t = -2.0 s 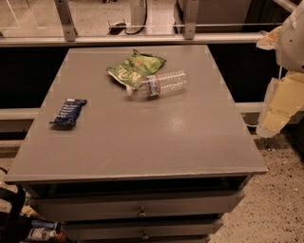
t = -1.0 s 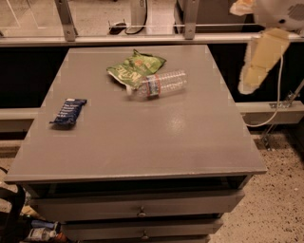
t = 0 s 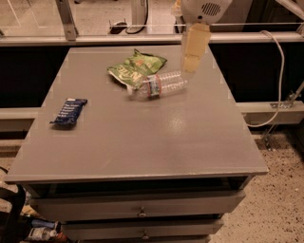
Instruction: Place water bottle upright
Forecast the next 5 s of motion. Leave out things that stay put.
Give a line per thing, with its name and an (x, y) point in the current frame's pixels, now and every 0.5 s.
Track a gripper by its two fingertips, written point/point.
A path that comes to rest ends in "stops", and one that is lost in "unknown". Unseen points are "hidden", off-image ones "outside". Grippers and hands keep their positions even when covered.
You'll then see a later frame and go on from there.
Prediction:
robot gripper: (187, 78)/(185, 64) (182, 84)/(180, 68) (176, 90)/(174, 72) (171, 95)/(170, 75) (168, 98)/(165, 76) (166, 101)/(163, 77) (166, 103)/(163, 78) (165, 104)/(162, 79) (162, 107)/(160, 81) (157, 103)/(156, 85) (155, 102)/(154, 86)

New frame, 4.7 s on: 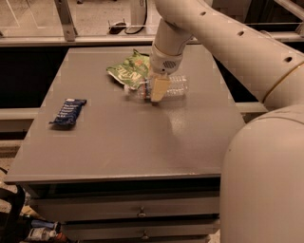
clear plastic water bottle: (157, 88) (157, 88) (157, 88) (163, 75) (170, 57) (175, 43) (179, 35) (180, 33) (180, 34) (179, 36) (180, 38)
robot gripper: (155, 102)/(154, 86) (155, 102)/(154, 86) (155, 101)/(154, 86) (160, 88)/(157, 73) (165, 71)/(162, 53) (168, 56)/(167, 35) (170, 48)/(171, 26) (170, 45)/(174, 22) (169, 46)/(175, 23) (169, 47)/(176, 25) (169, 49)/(176, 28)

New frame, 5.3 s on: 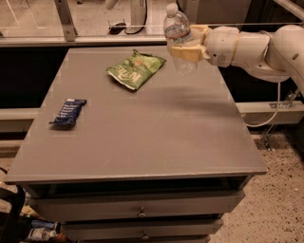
clear plastic water bottle: (181, 41) (179, 42) (182, 42) (188, 42) (190, 43) (191, 46) (193, 50) (194, 53) (193, 57) (199, 60) (203, 62)
robot gripper: (170, 50)/(177, 30) (169, 51)/(177, 31) (172, 50)/(181, 31) (178, 50)/(187, 31) (181, 49)/(190, 32) (181, 52)/(191, 35) (183, 55)/(193, 39) (183, 57)/(194, 42) (184, 61)/(194, 46) (190, 64)/(201, 48) (193, 66)/(205, 51)

